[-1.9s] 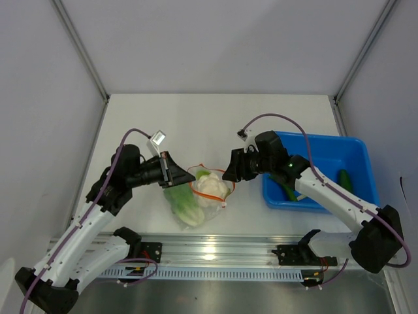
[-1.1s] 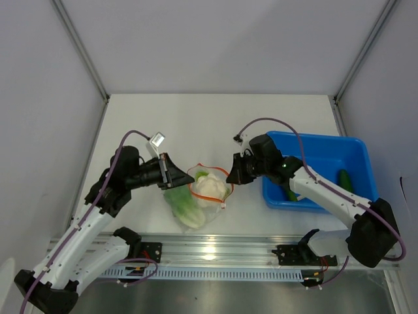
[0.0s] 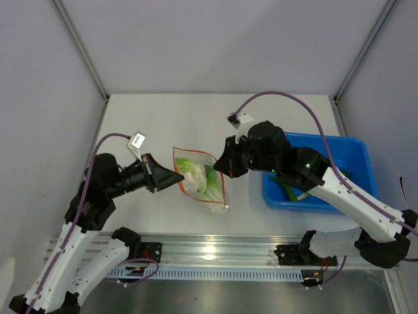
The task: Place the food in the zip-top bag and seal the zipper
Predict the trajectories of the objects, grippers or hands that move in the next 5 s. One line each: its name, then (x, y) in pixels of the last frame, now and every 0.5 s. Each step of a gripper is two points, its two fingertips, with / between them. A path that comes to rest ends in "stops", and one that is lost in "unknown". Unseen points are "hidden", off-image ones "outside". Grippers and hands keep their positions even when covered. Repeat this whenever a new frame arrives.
clear zip-top bag with orange zipper: (201, 179) (211, 194) (211, 185) (210, 179) (213, 179) (217, 179) (217, 180) (216, 180) (215, 181) stops
white cauliflower: (193, 175) (201, 190) (202, 179) (204, 171) (206, 172) (209, 173) (208, 175) (208, 176) stops
green lettuce head: (211, 188) (225, 203) (215, 200) (205, 197) (209, 197) (213, 196) stops
dark green cucumber: (346, 185) (346, 185) (346, 185) (346, 185) (346, 185) (346, 185) hidden hidden (328, 183) (320, 180) (324, 183)
green onion: (320, 193) (320, 193) (320, 193) (320, 193) (320, 193) (320, 193) (320, 193) (320, 192) (315, 187) (309, 177) (312, 186)
robot's left gripper: (184, 176)/(184, 176) (188, 188)/(188, 188) (189, 181)/(189, 181) (195, 163)/(195, 163) (200, 165)/(200, 165) (202, 170)/(202, 170) (203, 174)/(203, 174) (202, 175)/(202, 175) (201, 176)/(201, 176) (200, 177)/(200, 177) (200, 180)/(200, 180)
robot's right gripper: (215, 166)/(215, 166) (218, 182)/(218, 182) (211, 169)/(233, 163) (285, 114)/(306, 127) (316, 151)/(335, 164) (327, 160)/(350, 168) (330, 172)/(353, 178) (332, 174)/(350, 179) (329, 174)/(337, 175) (316, 160)/(328, 162) (310, 161)/(330, 165)

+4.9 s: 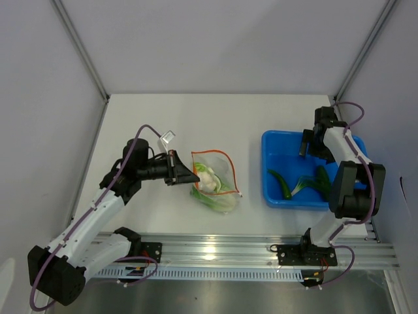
dark green cucumber: (324, 183) (324, 183) (321, 183) (322, 158) (293, 138) (249, 139) (220, 159) (221, 179) (227, 188) (225, 184) (224, 183)
green onion: (312, 185) (312, 186) (310, 186) (304, 177) (302, 174) (304, 181) (308, 187) stops
robot's right gripper: (306, 159)/(327, 163) (314, 172)/(334, 177) (317, 178)/(327, 181) (319, 147)/(330, 149) (301, 125)/(313, 126) (236, 120)/(248, 118) (202, 146)/(212, 141) (211, 175)/(221, 169) (207, 186)/(227, 174) (227, 132)/(254, 129) (295, 157)/(319, 166)

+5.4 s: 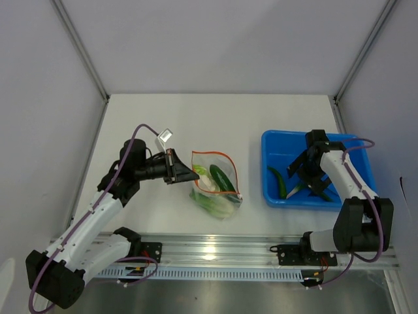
clear zip-top bag with orange zipper: (216, 185) (216, 185) (216, 185) (215, 185) (215, 185) (214, 181) (210, 177) stops
white cauliflower: (206, 181) (206, 181) (206, 181) (205, 181) (205, 181) (203, 178) (199, 175) stops
green lettuce head: (213, 203) (213, 203) (213, 203) (213, 203) (213, 203) (213, 201) (208, 197) stops
dark green cucumber: (224, 183) (224, 183) (224, 183) (224, 183) (223, 182) (223, 179) (219, 176) stops
green onion: (308, 188) (309, 189) (311, 190) (311, 190) (311, 190) (311, 190) (311, 190) (311, 190) (310, 187) (306, 177) (302, 155)
robot's left gripper: (199, 177)/(199, 177) (199, 176)/(199, 176) (200, 176)/(200, 176) (199, 177)/(199, 177) (198, 177)/(198, 177) (195, 178)/(195, 178) (193, 161)/(193, 161) stops
robot's right gripper: (292, 179)/(309, 195) (296, 192)/(307, 207) (300, 185)/(300, 185) (304, 149)/(304, 150) (294, 147)/(308, 164) (289, 162)/(299, 181) (287, 162)/(295, 181) (305, 177)/(318, 195) (300, 182)/(311, 195) (305, 176)/(306, 176) (306, 158)/(307, 158)

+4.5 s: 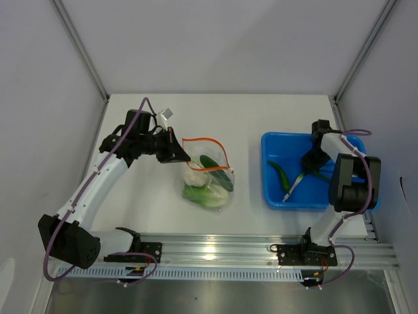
clear zip-top bag with orange zipper: (208, 174) (208, 176) (209, 177) (205, 182) (200, 186) (200, 187) (201, 188) (200, 194) (197, 203) (199, 204) (201, 205)
white cauliflower: (197, 173) (197, 175) (197, 177) (192, 182) (185, 187) (185, 188) (186, 188) (188, 190) (189, 195) stops
green lettuce head: (206, 194) (206, 196) (206, 197) (201, 202) (195, 207) (196, 207) (196, 208) (194, 210) (189, 214) (192, 217) (194, 219)
dark green cucumber: (217, 173) (217, 174) (218, 175) (212, 180) (207, 184) (208, 184) (208, 185) (209, 194) (210, 208) (212, 209) (214, 209)
green onion: (306, 175) (302, 153) (275, 126) (238, 127) (219, 132) (211, 134) (206, 145) (203, 167) (197, 184) (200, 189) (202, 190)
robot's left gripper: (190, 159)/(190, 159) (192, 161)/(192, 161) (192, 169)/(192, 169) (188, 172)/(188, 172) (189, 174)/(189, 174) (190, 175)/(190, 175) (189, 175)/(189, 175) (189, 174)/(189, 174) (185, 180)/(185, 180) stops
robot's right gripper: (305, 174)/(306, 174) (308, 154)/(308, 155) (272, 120)/(272, 120) (229, 127)/(230, 127) (212, 129)/(212, 129) (203, 128)/(203, 128) (199, 147)/(199, 147) (198, 175)/(198, 175) (192, 197)/(192, 197) (204, 187)/(204, 186) (197, 207)/(198, 202)

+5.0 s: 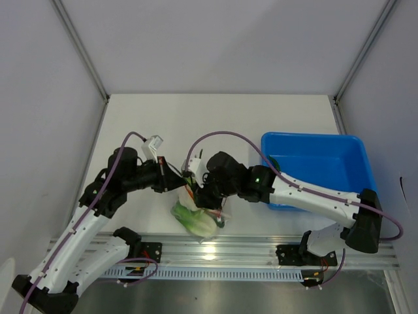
clear zip-top bag with orange zipper: (201, 205) (201, 203) (203, 202) (209, 201) (214, 199) (218, 199) (220, 200) (219, 200) (217, 203) (213, 206) (213, 204)
white cauliflower: (191, 198) (196, 193) (200, 191) (209, 188) (213, 188) (216, 188) (217, 188) (217, 188) (216, 189) (212, 193) (212, 193)
green lettuce head: (194, 219) (194, 215) (195, 212) (198, 211) (203, 210) (208, 210) (209, 211) (209, 211) (207, 213) (202, 217) (201, 216)
dark green cucumber: (214, 209) (217, 206) (220, 206) (223, 207) (228, 206) (232, 205) (234, 205) (234, 206) (233, 207) (231, 208) (229, 208)
green onion: (202, 190) (207, 188) (213, 184) (227, 176) (248, 172) (265, 167) (273, 164) (276, 164) (276, 166) (273, 159) (253, 167)
robot's left gripper: (186, 181)/(186, 181) (185, 181)/(185, 181) (188, 180)/(192, 180) (198, 182)/(203, 182) (213, 169)/(224, 169) (226, 166)/(239, 166) (230, 163)/(247, 163) (225, 169)/(241, 170) (234, 171)/(234, 171) (223, 171)/(223, 171) (220, 171)/(220, 171)
robot's right gripper: (198, 205)/(199, 202) (201, 196)/(203, 193) (207, 189)/(208, 187) (222, 181)/(224, 180) (240, 176)/(242, 176) (263, 163)/(265, 163) (268, 163)/(270, 163) (275, 162)/(277, 162) (276, 165)/(278, 165) (268, 159)/(270, 159) (237, 136)/(238, 137)

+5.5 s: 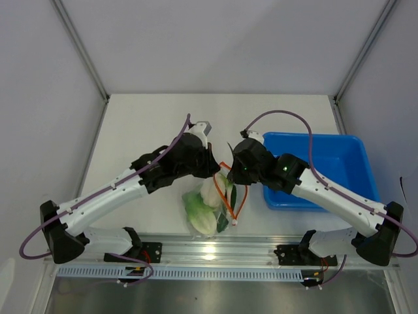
clear zip-top bag with orange zipper: (214, 202) (216, 204) (218, 209) (224, 209) (229, 211) (229, 211) (229, 211) (227, 211) (223, 211) (220, 205) (216, 198)
white cauliflower: (214, 191) (218, 194) (223, 198) (229, 199) (233, 200) (233, 200) (233, 200) (231, 200) (229, 199) (226, 195) (222, 191)
green lettuce head: (201, 214) (201, 209) (203, 207) (207, 210) (212, 213) (212, 213) (212, 213) (212, 213) (209, 213) (203, 210) (199, 206)
dark green cucumber: (227, 209) (228, 212) (229, 217) (235, 219) (242, 222) (242, 222) (242, 222) (240, 222) (235, 221) (231, 214) (227, 207)
green onion: (234, 177) (236, 181) (236, 185) (264, 177) (297, 171) (322, 170) (326, 172) (327, 174) (314, 177) (281, 164) (250, 148)
robot's left gripper: (219, 168)/(219, 168) (220, 162)/(220, 162) (219, 170)/(223, 170) (224, 178)/(239, 183) (239, 172)/(255, 179) (243, 192)/(264, 203) (242, 194)/(266, 202) (238, 198)/(258, 204) (231, 197)/(231, 197) (215, 172)/(215, 172) (220, 182)/(220, 182)
robot's right gripper: (229, 176)/(231, 177) (218, 186)/(219, 186) (229, 187)/(231, 187) (261, 169)/(262, 170) (292, 168)/(294, 168) (319, 168)/(321, 169) (325, 169)/(327, 170) (324, 170)/(326, 171) (311, 175)/(312, 176) (274, 157)/(275, 158) (244, 145)/(246, 145)

